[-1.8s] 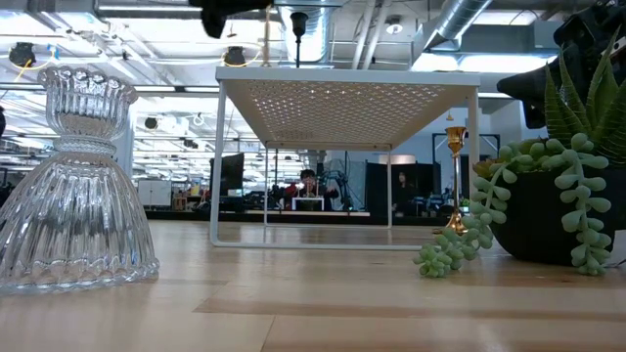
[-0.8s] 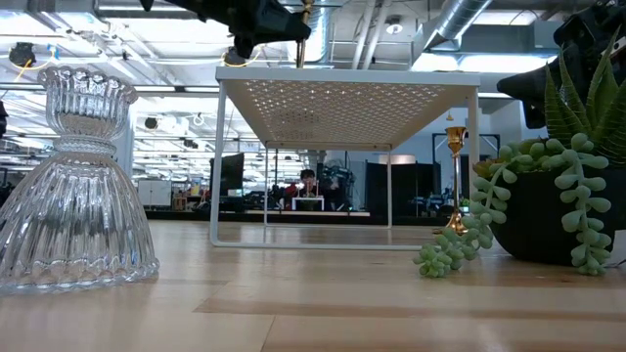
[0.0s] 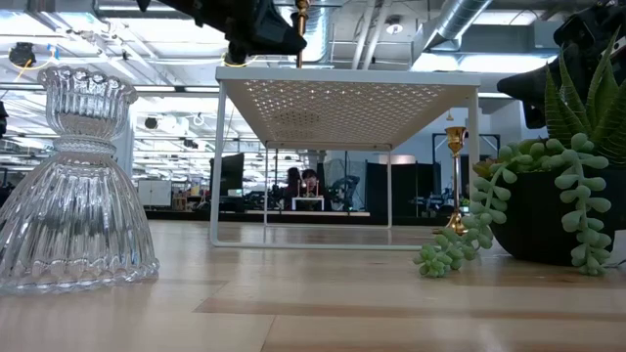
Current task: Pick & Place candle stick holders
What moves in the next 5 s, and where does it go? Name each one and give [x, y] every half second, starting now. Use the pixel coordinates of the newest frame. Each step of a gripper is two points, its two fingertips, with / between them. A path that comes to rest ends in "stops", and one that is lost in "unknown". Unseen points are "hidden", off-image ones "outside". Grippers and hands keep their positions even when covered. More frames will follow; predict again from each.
robot's left gripper: [301, 60]/[304, 56] [280, 38]/[283, 31] [264, 8]/outside [245, 35]/[244, 30] outside outside outside outside outside outside outside

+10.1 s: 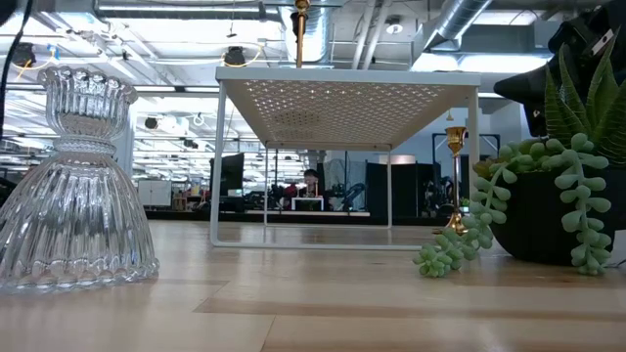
black candlestick holder: hidden hidden [204, 0] [253, 3] [291, 6] [291, 6] [290, 7] [290, 9] [290, 10] [290, 12] [290, 16]
robot's left gripper: outside outside outside [296, 3]/[296, 2] outside outside outside outside outside outside outside
robot's right gripper: [495, 89]/[495, 89] [496, 88]/[496, 88] [508, 54]/[508, 54] [520, 2]/[520, 2] outside outside outside outside outside outside outside

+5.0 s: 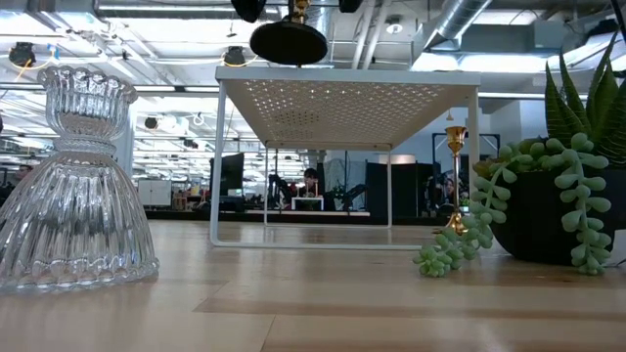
black candlestick holder: [290, 16] [286, 4] [348, 14] [360, 38] [358, 56] [351, 69] [346, 82] [344, 86] [348, 85] stops
robot's right gripper: outside outside outside [361, 8]/[361, 8] [360, 36]/[360, 36] [342, 56]/[342, 56] [346, 72]/[346, 72] [338, 83]/[338, 83] [346, 80]/[347, 84] [352, 77]/[356, 85] [403, 42]/[404, 53]

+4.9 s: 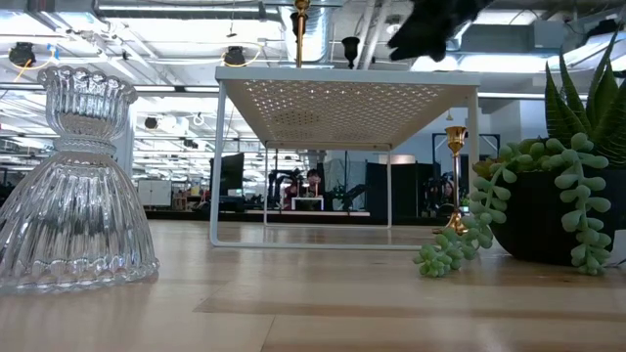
gold candlestick holder: [456, 181] [456, 181] [456, 181] [456, 181] [456, 181] [455, 181] [452, 181] [452, 181] [452, 181] [454, 169] [455, 158]
robot's left gripper: outside outside outside outside outside outside outside [244, 9]/[244, 9] [147, 35]/[147, 35] [132, 60]/[131, 60] [133, 59]/[131, 58]
robot's right gripper: [388, 47]/[389, 58] [451, 41]/[449, 49] [475, 111]/[475, 117] [474, 156]/[476, 161] [463, 160]/[464, 165] [459, 170]/[462, 175] [442, 183]/[446, 186] [439, 186]/[443, 188] [438, 185]/[442, 187] [435, 179]/[438, 180] [434, 173]/[435, 173]

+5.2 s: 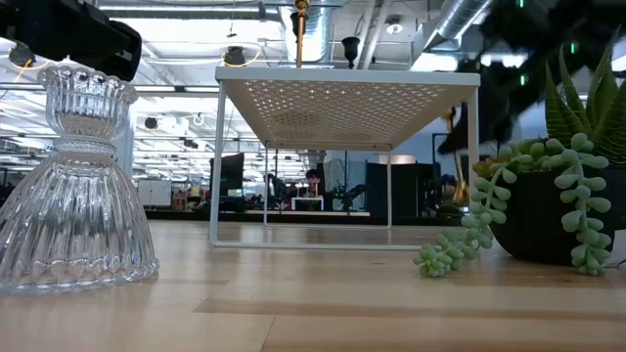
gold candlestick holder: [456, 154] [438, 58] [384, 24] [367, 44] [363, 52] [362, 58] [363, 65] [364, 68] stops
robot's right gripper: [438, 151]/[438, 152] [424, 23]/[424, 23] [367, 21]/[367, 21] [348, 43]/[348, 43] [350, 54]/[350, 54] [346, 58]/[346, 58] [347, 61]/[347, 61] [348, 63]/[348, 63] [349, 63]/[349, 65] [349, 62]/[350, 67] [354, 61]/[356, 74]

